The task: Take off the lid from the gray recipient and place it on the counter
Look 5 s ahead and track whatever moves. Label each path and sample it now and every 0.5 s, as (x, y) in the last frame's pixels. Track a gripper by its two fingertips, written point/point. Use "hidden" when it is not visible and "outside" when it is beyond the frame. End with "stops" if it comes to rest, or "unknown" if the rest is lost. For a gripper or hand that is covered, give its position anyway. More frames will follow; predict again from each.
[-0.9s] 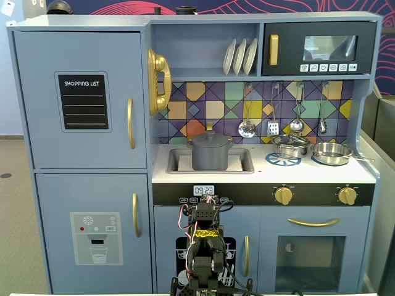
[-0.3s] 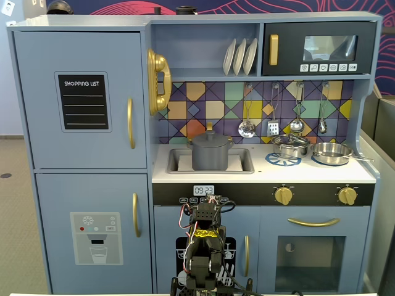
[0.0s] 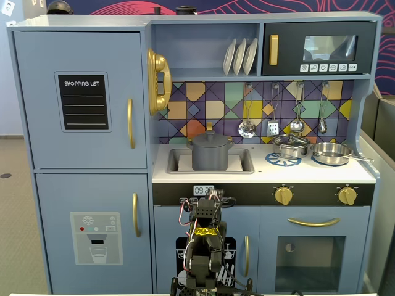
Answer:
gray pot lid: (210, 139) (210, 139) (210, 139) (210, 139) (210, 139) (210, 139) (210, 139) (210, 139) (212, 132) (227, 126) (259, 128)
black robot gripper: (209, 220)/(213, 220) (207, 186)/(213, 186) (206, 152)/(213, 152) (206, 139)/(216, 139) (207, 135)/(220, 135) (207, 134)/(219, 134) (207, 134)/(216, 134) (207, 134)/(213, 134) (208, 127)/(214, 127) (224, 122)/(230, 122) (254, 123)/(261, 124)

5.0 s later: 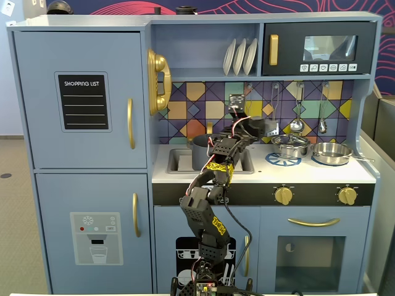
gray pot lid: (258, 127) (268, 142) (277, 155) (278, 162) (278, 168) stops
black robot gripper: (254, 122)/(260, 123) (265, 137)/(271, 137) (274, 151)/(280, 151) (275, 158)/(281, 158) (275, 163)/(282, 164) (274, 163)/(285, 165) (272, 159)/(284, 161) (255, 151)/(265, 152) (237, 163)/(244, 164) (224, 189)/(230, 190) (211, 216)/(216, 216)

